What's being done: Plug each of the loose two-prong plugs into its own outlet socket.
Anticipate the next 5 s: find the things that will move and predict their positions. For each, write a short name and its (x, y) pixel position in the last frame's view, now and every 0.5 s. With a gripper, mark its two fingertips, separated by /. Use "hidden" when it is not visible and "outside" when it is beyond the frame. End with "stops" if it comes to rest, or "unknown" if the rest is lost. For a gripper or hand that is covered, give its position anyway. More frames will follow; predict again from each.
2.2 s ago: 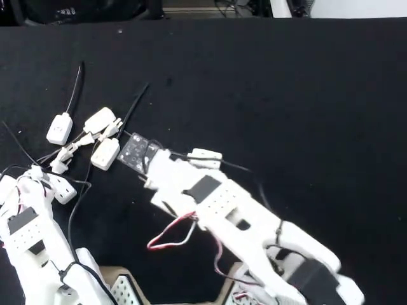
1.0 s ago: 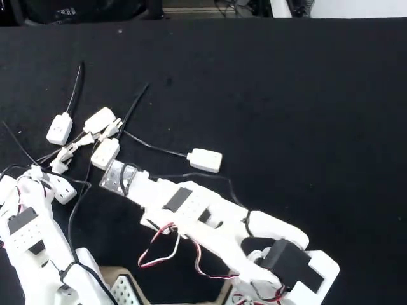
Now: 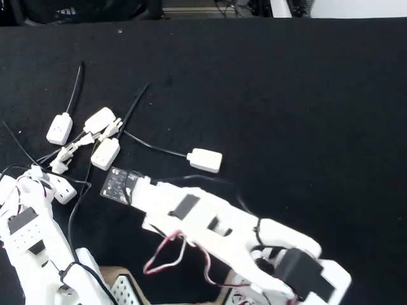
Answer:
right gripper: (137, 208)/(142, 199) (136, 210)/(140, 201) (134, 212)/(138, 203) (134, 208)/(139, 199) (135, 205)/(140, 196) (139, 196)/(144, 187) (141, 191)/(146, 182) (144, 188)/(149, 179) (148, 187)/(154, 178) stops

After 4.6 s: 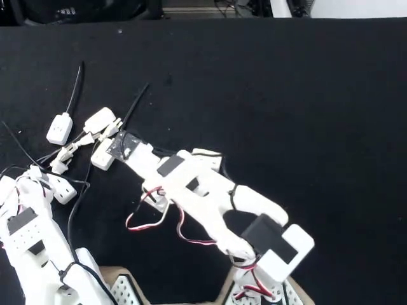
white socket with black cord: (106, 154) (106, 154) (106, 154) (106, 154) (106, 154) (106, 154) (106, 154) (106, 154) (107, 151) (108, 147) (107, 145)
left gripper: (36, 173)/(45, 174) (36, 173)/(45, 174) (36, 173)/(45, 174) (36, 173)/(45, 174) (36, 173)/(45, 174) (36, 173)/(45, 174) (56, 170)/(68, 171) (74, 165)/(90, 165) (88, 149)/(111, 149) (97, 133)/(122, 132) (91, 132)/(117, 131)
right gripper: (148, 187)/(154, 179) (149, 187)/(155, 179) (170, 182)/(174, 173) (186, 188)/(189, 178) (191, 209)/(196, 200) (192, 206)/(197, 197) (208, 178)/(216, 172) (215, 163)/(224, 158) (211, 165)/(219, 160) (210, 167)/(219, 162) (209, 169)/(218, 164)

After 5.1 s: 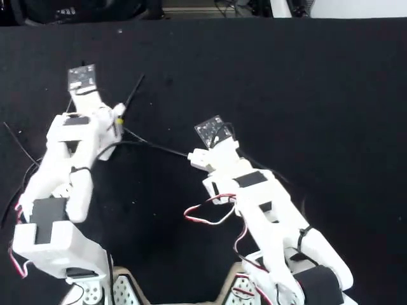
white socket with black cord: (206, 160) (206, 160) (206, 160) (206, 160) (206, 161) (198, 161) stops
white socket with black cord: (60, 129) hidden hidden (50, 126) stops
white socket with black cord: (107, 145) (79, 154) (83, 158) hidden hidden hidden hidden hidden hidden hidden hidden
left gripper: (90, 132)/(116, 130) (62, 139)/(86, 136) (64, 126)/(91, 124) (121, 139)/(144, 144) (124, 145)/(148, 147) (99, 154)/(125, 156) (100, 158)/(126, 159) (102, 161)/(127, 163) (93, 162)/(119, 163) stops
right gripper: (209, 169)/(218, 164) (209, 169)/(218, 164) (209, 168)/(218, 163) (209, 168)/(218, 163) (209, 168)/(218, 163) (212, 165)/(221, 159) (208, 166)/(217, 161) (205, 168)/(214, 163) (225, 166)/(234, 161) (229, 175)/(237, 169) (228, 178)/(237, 173)

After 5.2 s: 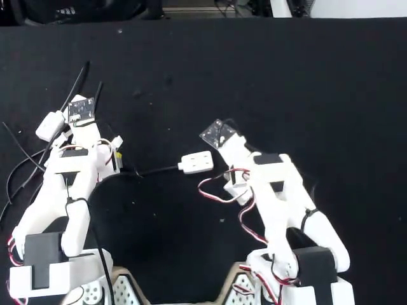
white two-prong plug with black cord: hidden hidden hidden (153, 171) (153, 174) (150, 180) (151, 182) (153, 183) (155, 182) (175, 172) (207, 158)
left gripper: (93, 162)/(119, 163) (99, 159)/(123, 157) (105, 155)/(127, 152) (111, 153)/(132, 151) (120, 154)/(140, 155) (122, 154)/(142, 156) (122, 154)/(143, 155) (123, 154)/(144, 154) (122, 154)/(144, 154) (110, 152)/(131, 150) (90, 148)/(111, 144)
right gripper: (228, 180)/(237, 174) (198, 178)/(206, 171) (168, 176)/(175, 169) (150, 176)/(157, 168) (149, 179)/(156, 171) (146, 185)/(153, 177) (147, 186)/(154, 178) (150, 188)/(157, 180) (152, 186)/(159, 178) (171, 176)/(179, 169) (203, 160)/(212, 156)

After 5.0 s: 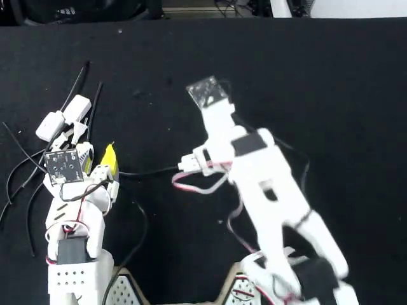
white socket with black cord: (196, 162) (196, 162) (196, 162) (196, 162) (196, 162) (196, 162) (196, 163) (196, 165) (221, 140) (277, 112) (330, 110)
left gripper: (90, 148)/(111, 144) (97, 150)/(119, 146) (103, 151)/(125, 149) (103, 151)/(125, 149) (103, 151)/(125, 149) (103, 151)/(125, 149) (93, 153)/(113, 149) (75, 155)/(94, 149) (68, 156)/(86, 149) stops
right gripper: (203, 160)/(212, 156) (203, 156)/(214, 152) (203, 152)/(214, 149) (203, 150)/(214, 147) (203, 153)/(213, 149) (202, 156)/(212, 151) (200, 160)/(209, 153) (197, 165)/(203, 157) (219, 142)/(226, 134) (273, 113)/(282, 109) (328, 108)/(338, 110)

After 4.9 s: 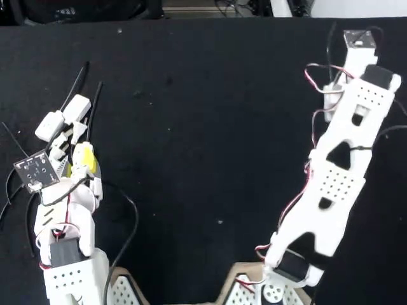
white socket with black cord: (333, 108) (326, 116) hidden hidden (337, 114) stops
white socket with black cord: hidden hidden hidden hidden hidden hidden hidden hidden (59, 187) (52, 191) hidden
left gripper: (68, 156)/(86, 148) (68, 156)/(87, 148) (69, 156)/(88, 148) (69, 156)/(88, 148) (69, 156)/(88, 148) (68, 156)/(87, 148) (56, 155)/(75, 145) (55, 162)/(72, 156) (51, 187)/(72, 180) (46, 198)/(66, 191) (28, 188)/(45, 180)
right gripper: (330, 105)/(340, 107) (324, 113)/(335, 116) (327, 103)/(345, 108) (318, 76)/(338, 80) (254, 97)/(271, 96) (195, 150)/(207, 145) (191, 170)/(202, 164) stops

